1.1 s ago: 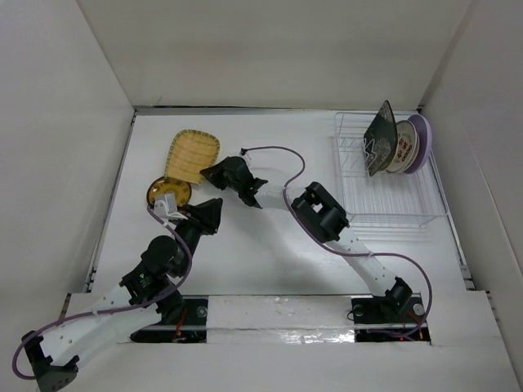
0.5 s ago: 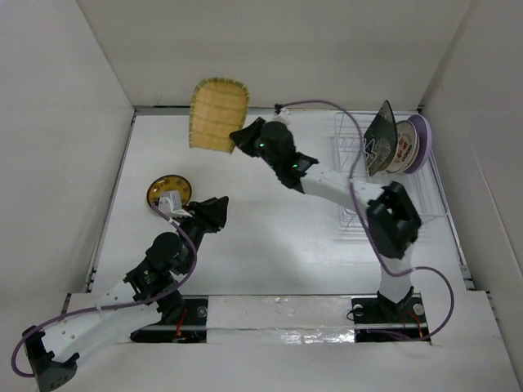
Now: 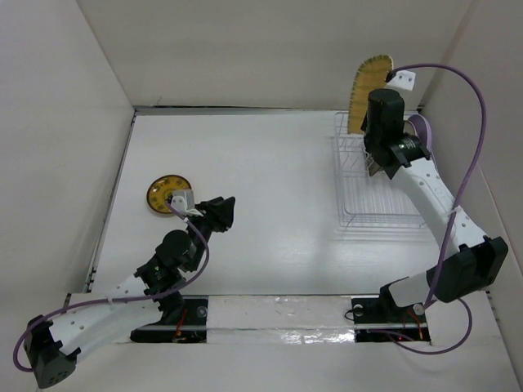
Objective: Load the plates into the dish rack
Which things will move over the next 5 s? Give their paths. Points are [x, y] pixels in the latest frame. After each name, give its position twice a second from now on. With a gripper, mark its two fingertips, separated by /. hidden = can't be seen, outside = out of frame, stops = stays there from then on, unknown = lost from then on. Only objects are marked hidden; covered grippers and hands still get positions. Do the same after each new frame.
woven bamboo plate: [369, 96] [378, 135] [375, 139] [370, 141] [365, 143] stops
round yellow patterned plate: [169, 194] [169, 194] [169, 194] [169, 194] [169, 194] [169, 194] [169, 194] [169, 194] [170, 192] [186, 193] [216, 189]
robot's left gripper: [222, 196]/[233, 196] [220, 198]/[230, 198] [220, 198]/[230, 198] [221, 198]/[232, 199] [221, 200]/[235, 200] [226, 182]/[230, 181] [161, 199]/[168, 182] [158, 222]/[162, 209] [163, 212]/[164, 207] [174, 209]/[174, 207] [197, 201]/[198, 200]
robot's right gripper: [375, 115]/[375, 115] [384, 130]/[384, 130] [382, 138]/[382, 138] [373, 145]/[373, 145] [362, 143]/[383, 143] [335, 165]/[335, 165] [301, 186]/[308, 185] [292, 196]/[299, 193] [291, 197]/[298, 194] [279, 203]/[294, 197] [244, 197]/[264, 189]

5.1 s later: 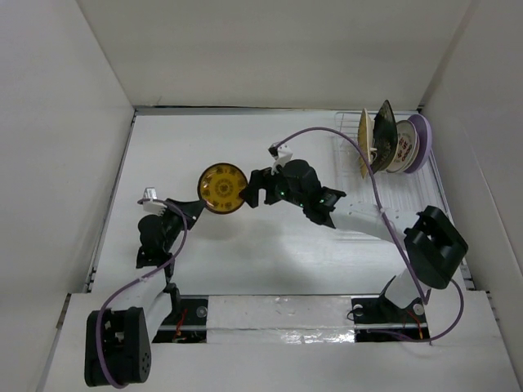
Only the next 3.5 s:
round yellow patterned plate: [222, 188] [231, 189] [296, 142] [346, 112] hidden [351, 148] stops
robot's left gripper: [202, 201]/[203, 199] [213, 200]/[214, 199] [226, 198]/[234, 196] [252, 199]/[265, 203] [247, 196]/[261, 201] [246, 196]/[260, 201] [243, 195]/[258, 199] [232, 191]/[248, 193]
robot's right gripper: [239, 194]/[258, 187] [243, 184]/[243, 183] [320, 133]/[320, 133] [353, 114]/[353, 114] [365, 121]/[365, 121] [353, 141]/[355, 141] [349, 128]/[364, 128] [304, 188]/[310, 186]

